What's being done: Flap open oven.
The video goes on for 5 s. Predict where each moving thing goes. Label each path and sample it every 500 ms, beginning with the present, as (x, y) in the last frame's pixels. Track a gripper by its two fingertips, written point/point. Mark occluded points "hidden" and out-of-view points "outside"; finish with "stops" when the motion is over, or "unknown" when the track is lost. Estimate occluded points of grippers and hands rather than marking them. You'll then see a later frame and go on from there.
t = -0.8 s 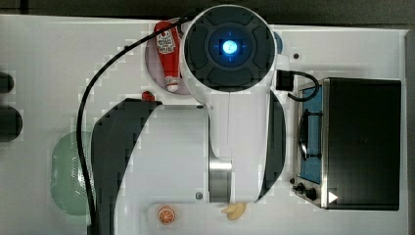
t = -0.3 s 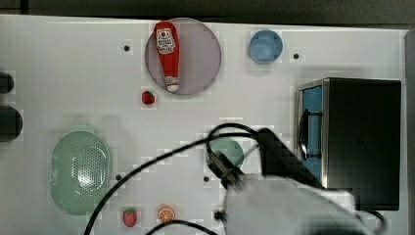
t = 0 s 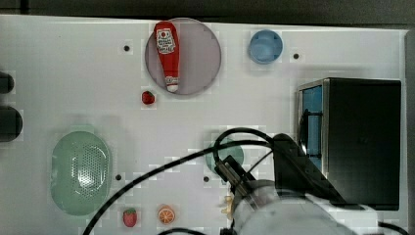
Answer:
blue oven door with black handle: (311, 135) (311, 135) (311, 135) (311, 135) (311, 135) (311, 135) (311, 135) (311, 135) (289, 133) (280, 132) (276, 132)
green mug: (224, 158) (224, 158) (224, 158) (224, 158) (224, 158) (224, 158) (224, 158) (224, 158) (224, 158) (224, 163) (223, 167)
gripper: (259, 201)/(235, 172) (255, 182)/(245, 170) (291, 162)/(279, 154) (335, 145)/(322, 142) (333, 136)/(322, 135) (323, 139)/(311, 138) (322, 137)/(312, 138) (313, 133)/(302, 134) (277, 130)/(268, 131) (252, 137)/(245, 139) (249, 135)/(244, 136)

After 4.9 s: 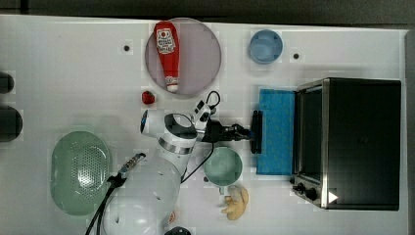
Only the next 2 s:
gripper: (250, 135)/(244, 137) (247, 130)/(241, 130) (230, 113)/(222, 110) (226, 100)/(217, 94) (236, 111)/(227, 100)

